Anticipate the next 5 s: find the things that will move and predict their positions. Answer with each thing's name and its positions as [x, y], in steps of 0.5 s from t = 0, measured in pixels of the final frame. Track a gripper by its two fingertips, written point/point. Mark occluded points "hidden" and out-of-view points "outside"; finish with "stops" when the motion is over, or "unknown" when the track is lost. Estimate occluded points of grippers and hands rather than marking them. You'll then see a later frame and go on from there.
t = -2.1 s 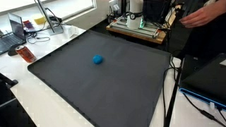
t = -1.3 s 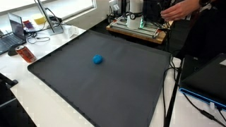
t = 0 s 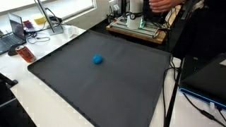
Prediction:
thin wooden toothpick: hidden hidden hidden hidden [152, 2] [136, 3] [133, 4] [130, 6] [120, 15] [107, 27] [95, 40]
gripper: outside outside outside outside outside outside outside outside [115, 5]/[118, 5] [99, 20]/[101, 21] [92, 33]/[93, 34]

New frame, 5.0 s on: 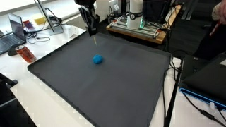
thin wooden toothpick: [95, 40] [94, 42] [94, 45] [93, 46] [93, 48] [94, 49] [90, 53] [93, 60] hidden hidden hidden
gripper: [92, 33]/[93, 34] [90, 38]/[91, 39] [90, 39]/[91, 41] [91, 42]/[92, 43] [90, 42]/[91, 43] [91, 43]/[92, 45] [87, 49]/[88, 51] [88, 53]/[89, 55] [92, 55]/[92, 57] [93, 56]/[93, 58] [87, 53]/[88, 55]

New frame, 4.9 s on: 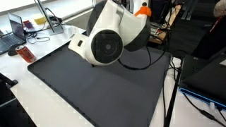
thin wooden toothpick: hidden [88, 61] [86, 60] [84, 58] [82, 56] [82, 56] [84, 58] [85, 59] [86, 57] [88, 55] [89, 52]
gripper: [88, 53]/[89, 55] [83, 51]/[84, 53] [79, 51]/[80, 53] [77, 53]/[78, 54] [77, 52]/[78, 53] [78, 51]/[78, 52] [80, 53]/[80, 53] [82, 54]/[82, 54] [81, 54]/[81, 54] [82, 51]/[83, 51] [86, 47]/[87, 47]

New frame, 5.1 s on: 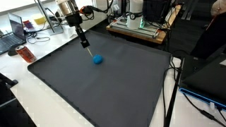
thin wooden toothpick: [90, 52] [88, 48] [91, 43] [98, 38] [106, 32] [101, 36] [100, 47] [98, 54] [99, 56] stops
gripper: [86, 46]/[87, 46] [85, 42]/[86, 42] [91, 38]/[91, 39] [99, 31]/[100, 32] [107, 23]/[108, 25] [100, 30]/[101, 31] [98, 43]/[99, 44] [97, 51]/[98, 52] [96, 52]/[97, 54] stops

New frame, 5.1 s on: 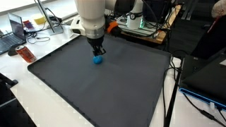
thin wooden toothpick: [99, 56] [98, 54] [98, 53] [98, 53] hidden hidden hidden hidden hidden [93, 64] [90, 63]
gripper: [97, 53]/[98, 54] [97, 49]/[98, 51] [98, 45]/[99, 46] [100, 48]/[102, 50] [99, 57]/[100, 58] [97, 61]/[98, 63] [97, 62]/[98, 64] [93, 63]/[94, 64] [87, 61]/[88, 62] [87, 58]/[88, 60] [85, 58]/[86, 59]

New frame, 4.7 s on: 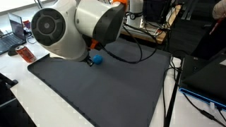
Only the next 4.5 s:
thin wooden toothpick: [93, 64] [89, 62] [87, 61] [85, 64] [84, 65] [86, 63] [88, 62] [89, 61] [90, 60] [91, 59]
gripper: [86, 58]/[87, 59] [84, 58]/[86, 59] [83, 58]/[84, 60] [80, 60]/[81, 62] [79, 62]/[80, 63] [81, 59]/[82, 60] [84, 58]/[84, 59] [85, 57]/[85, 57] [87, 56]/[87, 56] [88, 55]/[88, 55]

